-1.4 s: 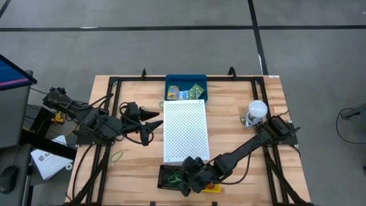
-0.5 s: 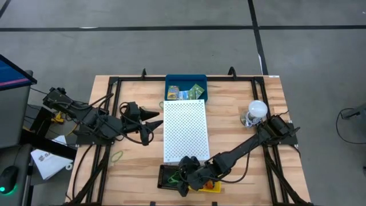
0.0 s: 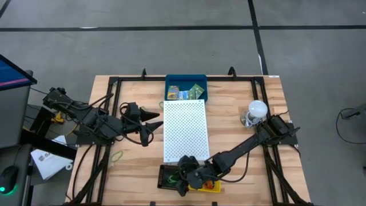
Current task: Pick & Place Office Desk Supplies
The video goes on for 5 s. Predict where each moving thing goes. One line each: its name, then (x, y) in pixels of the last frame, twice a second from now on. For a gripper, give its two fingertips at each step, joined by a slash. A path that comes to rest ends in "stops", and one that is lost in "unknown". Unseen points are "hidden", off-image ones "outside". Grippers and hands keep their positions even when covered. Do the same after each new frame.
green rubber band: (117, 156) (117, 156) (117, 156) (117, 156) (117, 156) (117, 156) (117, 156) (117, 156) hidden hidden (178, 175)
robot's left gripper: (160, 114)/(164, 121) (160, 115)/(164, 122) (158, 140)/(159, 147) (90, 185)/(91, 193) (113, 156)/(117, 162) (120, 154)/(124, 158) (120, 154)/(123, 158) (120, 154)/(121, 155) (128, 167)/(128, 167) (179, 167)/(179, 167) (178, 178)/(178, 178)
robot's right gripper: (171, 178)/(173, 175) (170, 178)/(171, 175) (170, 176)/(171, 173) (188, 150)/(189, 148) (188, 150)/(190, 148) (191, 152)/(192, 149) (191, 153)/(193, 151) (192, 155)/(193, 152) (193, 155)/(195, 153) (194, 154)/(196, 152) (206, 147)/(208, 144)

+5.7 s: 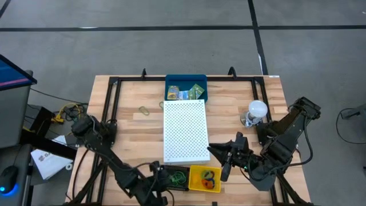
robot's left gripper: (173, 181)/(173, 181) (172, 177)/(172, 177) (172, 178)/(173, 179) (171, 176)/(173, 180) (166, 147)/(168, 151) (138, 58)/(141, 59) (135, 80)/(139, 81) (138, 103)/(141, 104) (139, 109)/(142, 109) stops
robot's right gripper: (207, 147)/(209, 145) (208, 146)/(209, 144) (208, 147)/(209, 145) (208, 147)/(209, 145) (208, 147)/(209, 145) (206, 138)/(208, 136) (206, 125)/(207, 123) stops

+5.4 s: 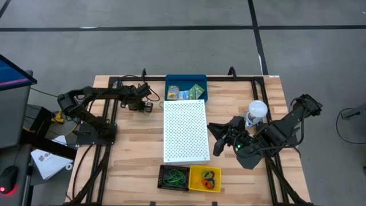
green rubber band: (144, 110) hidden hidden (164, 177) (175, 177) (177, 177) stops
robot's left gripper: (139, 109)/(142, 109) (144, 110)/(144, 110) (138, 140)/(138, 140) (164, 174)/(164, 174) (175, 176)/(175, 176) (173, 174)/(173, 174) (173, 176)/(173, 177) (169, 175)/(172, 181) (167, 117)/(171, 123) (147, 67)/(151, 69) (146, 84)/(151, 86)
robot's right gripper: (207, 125)/(209, 124) (207, 125)/(209, 124) (208, 128)/(210, 126) (214, 136)/(215, 134) (216, 141)/(217, 139) (215, 142)/(216, 140) (215, 143)/(216, 141) (215, 143)/(216, 141) (214, 140)/(216, 138) (210, 127)/(212, 126) (211, 120)/(212, 119)

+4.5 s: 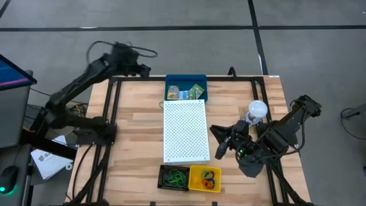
robot's left gripper: (147, 67)/(151, 69) (146, 84)/(151, 86) (156, 99)/(160, 101) (157, 101)/(162, 103) (156, 101)/(161, 104) (158, 102)/(162, 104) (159, 103)/(160, 103) (157, 102)/(157, 102) (146, 102)/(146, 102) (145, 134)/(145, 134) (160, 177)/(160, 177)
robot's right gripper: (210, 127)/(212, 126) (211, 120)/(212, 119) (211, 120)/(212, 118) (211, 121)/(212, 119) (210, 121)/(212, 120) (210, 121)/(211, 119) (209, 119)/(211, 118) (209, 119)/(211, 118) (208, 119)/(210, 118) (210, 124)/(211, 123) (214, 135)/(215, 133)

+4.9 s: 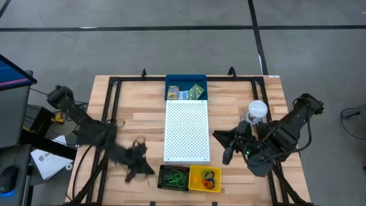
robot's left gripper: (155, 173)/(155, 173) (173, 185)/(173, 185) (173, 178)/(173, 178) (172, 177)/(172, 177) (174, 174)/(174, 174) (173, 173)/(175, 176) (170, 174)/(172, 178) (154, 182)/(156, 186) (158, 163)/(160, 166) (155, 84)/(157, 86) (160, 70)/(164, 70)
robot's right gripper: (213, 134)/(214, 132) (216, 138)/(217, 136) (213, 144)/(214, 142) (212, 145)/(213, 143) (212, 145)/(213, 143) (212, 145)/(213, 143) (212, 145)/(213, 143) (212, 144)/(214, 142) (213, 144)/(214, 142) (212, 140)/(213, 139) (210, 127)/(212, 126)

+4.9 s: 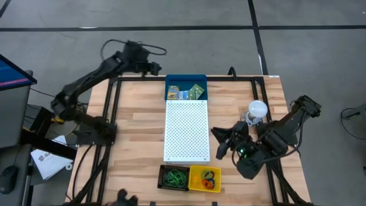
blue bin with small packets: (186, 89) (186, 89) (186, 89) (184, 92) (182, 91) (178, 77) (169, 71) (165, 69) (165, 80) (173, 95) (184, 106)
robot's left gripper: (157, 67)/(161, 68) (162, 79)/(166, 80) (163, 86)/(167, 87) (165, 87)/(167, 88) (166, 85)/(166, 85) (159, 73)/(159, 73) (149, 69)/(149, 69) (142, 67)/(142, 67) (140, 80)/(140, 80) (148, 93)/(148, 93) (161, 105)/(161, 105)
robot's right gripper: (211, 130)/(213, 128) (208, 118)/(210, 117) (208, 116)/(210, 115) (208, 117)/(210, 116) (209, 119)/(210, 118) (209, 119)/(211, 118) (210, 118)/(212, 117) (211, 119)/(213, 118) (214, 125)/(216, 123) (216, 130)/(218, 128) (217, 133)/(219, 131)

